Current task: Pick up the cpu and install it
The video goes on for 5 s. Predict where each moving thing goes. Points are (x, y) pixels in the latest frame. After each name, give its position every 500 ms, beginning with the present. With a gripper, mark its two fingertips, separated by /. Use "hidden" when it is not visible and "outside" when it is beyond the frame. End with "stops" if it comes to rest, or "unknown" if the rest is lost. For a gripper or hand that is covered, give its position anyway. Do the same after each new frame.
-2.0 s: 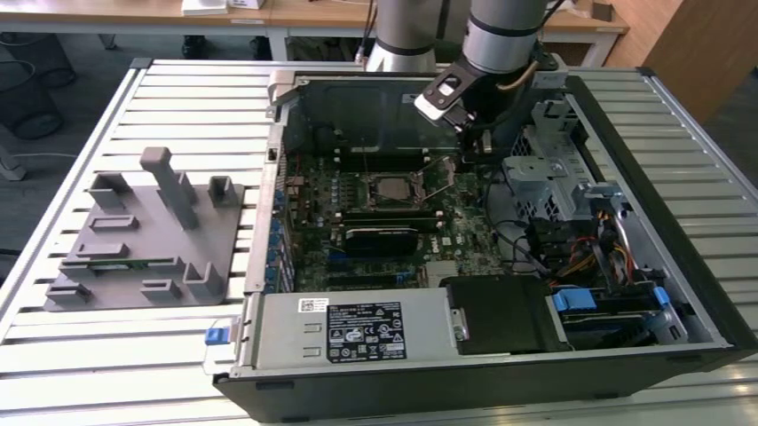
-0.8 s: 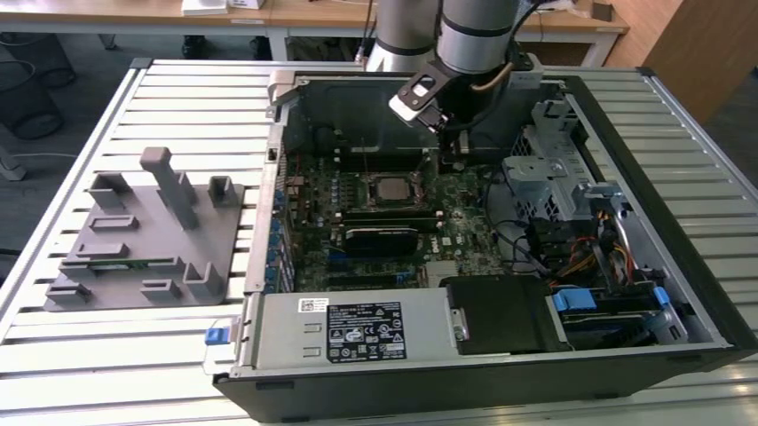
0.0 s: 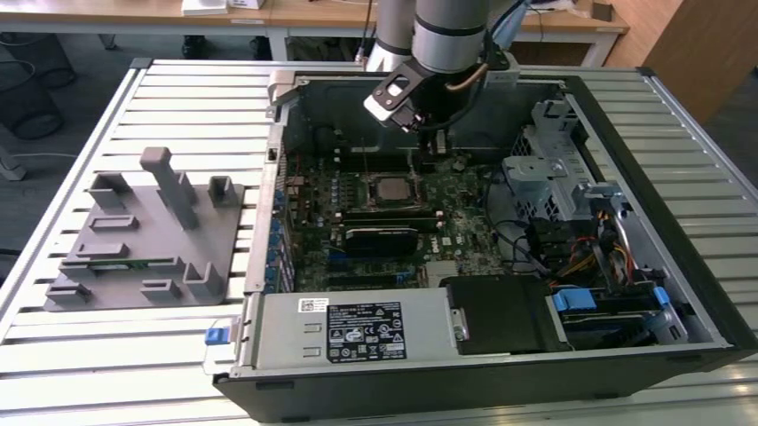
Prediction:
metal CPU socket lever: (422, 181) (418, 181) (416, 181) (412, 183) (409, 185) (405, 189) (401, 192) (397, 196) (396, 198) stops
gripper: (423, 177)/(423, 177) (420, 178)/(420, 177) (413, 178)/(413, 178) (407, 180)/(407, 179) (402, 182)/(402, 181) (393, 184)/(393, 183) (384, 187)/(384, 187) (381, 191)/(381, 190) (378, 193)/(378, 193) stops

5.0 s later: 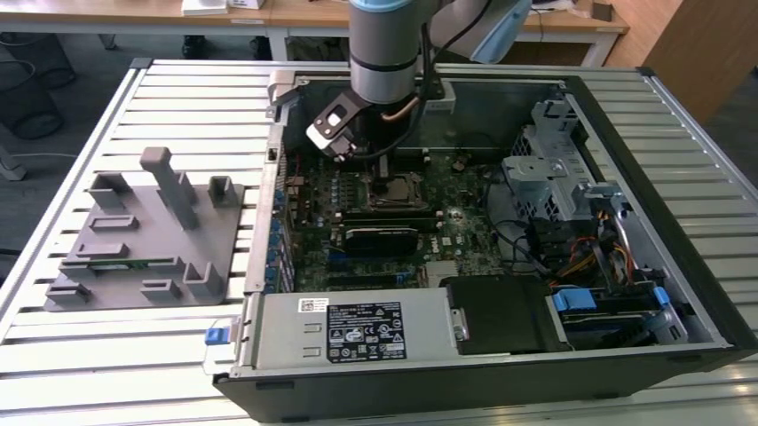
gripper: (377, 196)/(377, 196) (377, 197)/(377, 196) (377, 195)/(377, 195) (377, 194)/(377, 193) (377, 194)/(377, 194) (379, 194)/(379, 194) (384, 194)/(384, 194) (388, 194)/(388, 194) (392, 194)/(392, 194) stops

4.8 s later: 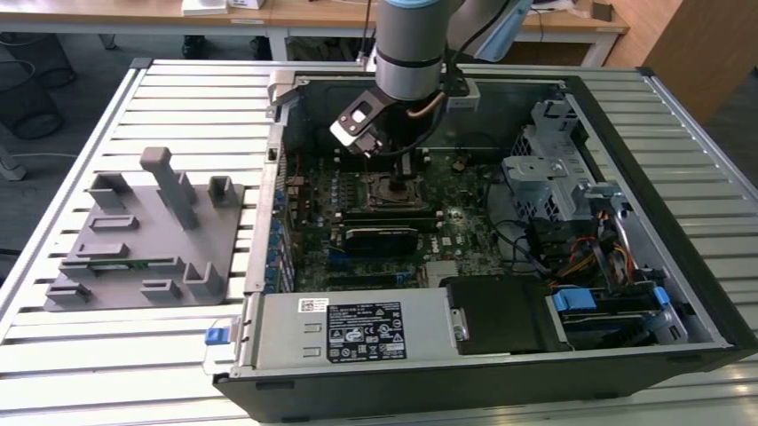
gripper: (396, 194)/(396, 193) (396, 191)/(396, 191) (396, 190)/(396, 190) (397, 188)/(397, 188) (397, 185)/(397, 185) (397, 181)/(397, 181) (398, 176)/(398, 176) (399, 171)/(399, 171) (399, 164)/(399, 163) stops

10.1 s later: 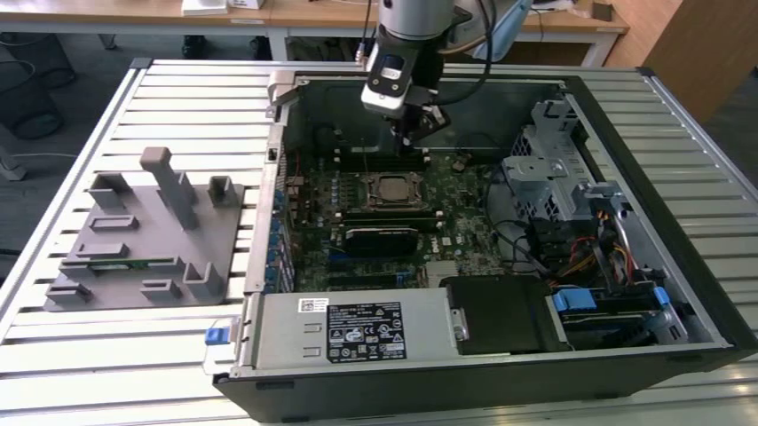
gripper: (402, 160)/(401, 160) (402, 160)/(401, 160) (402, 160)/(401, 160) (401, 161)/(401, 161) (393, 161)/(393, 161) (387, 161)/(387, 161) (387, 161)/(387, 161) (387, 162)/(387, 161) (387, 162)/(387, 162) (387, 162)/(386, 162) (379, 163)/(379, 162)

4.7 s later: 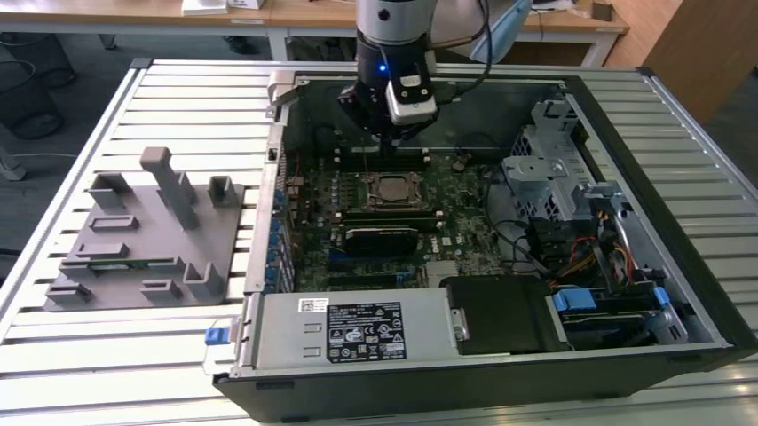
gripper: (385, 162)/(384, 162) (377, 163)/(376, 163) (376, 163)/(375, 163) (376, 164)/(375, 164) (371, 165)/(371, 165) (361, 165)/(360, 165) (353, 165)/(353, 165) (353, 165)/(353, 165) (353, 164)/(353, 164) (352, 158)/(352, 158) (352, 155)/(351, 155)

